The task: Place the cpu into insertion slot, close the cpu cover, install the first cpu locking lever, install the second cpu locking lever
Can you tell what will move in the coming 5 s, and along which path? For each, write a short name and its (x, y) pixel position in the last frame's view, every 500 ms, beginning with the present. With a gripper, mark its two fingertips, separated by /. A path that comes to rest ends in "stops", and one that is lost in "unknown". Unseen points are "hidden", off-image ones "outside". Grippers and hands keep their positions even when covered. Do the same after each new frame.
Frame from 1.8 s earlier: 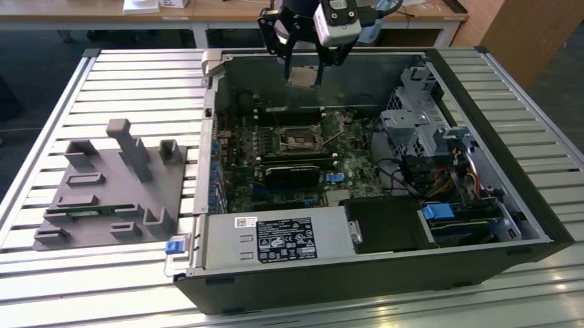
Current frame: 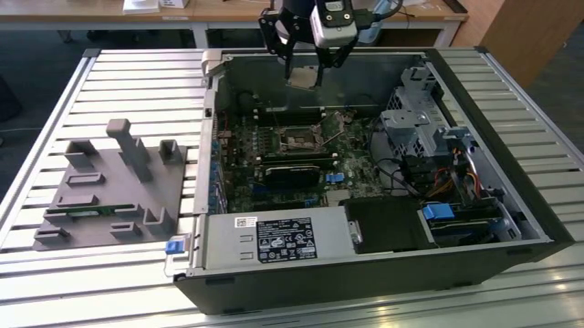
gripper: (317, 82)/(291, 76) (317, 82)/(291, 76) (318, 83)/(292, 76) (318, 85)/(293, 76) (318, 86)/(294, 77) (318, 87)/(294, 77) (318, 89)/(295, 78) (318, 90)/(296, 78) stops

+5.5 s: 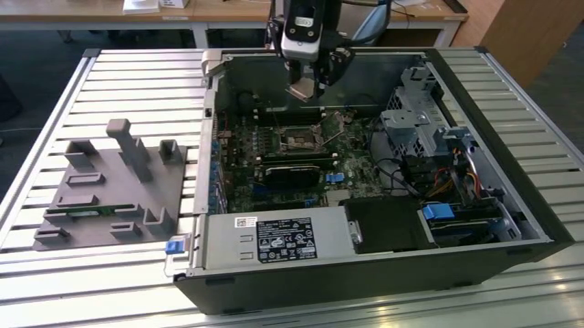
silver cpu chip: (303, 89) (302, 92) (302, 95) (302, 99) (302, 101) (302, 103) (302, 105) (302, 106) (302, 107) stops
gripper: (317, 95)/(297, 83) (316, 98)/(296, 86) (315, 102)/(295, 90) (315, 106)/(297, 92) (314, 109)/(298, 95) (313, 112)/(300, 96) (313, 113)/(301, 97) (312, 115)/(302, 98) (312, 116)/(303, 99) stops

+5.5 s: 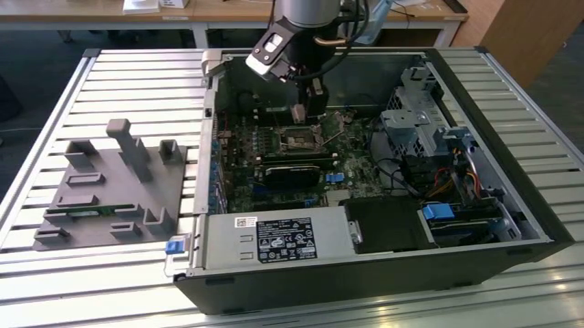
silver cpu chip: (302, 112) (302, 115) (301, 118) (301, 120) (301, 121) (301, 122) (301, 125) (301, 128) stops
gripper: (310, 123)/(305, 106) (309, 126)/(305, 109) (308, 129)/(304, 112) (308, 132)/(304, 115) (308, 133)/(304, 116) (307, 134)/(303, 117) (307, 137)/(302, 120) (306, 139)/(302, 123) stops

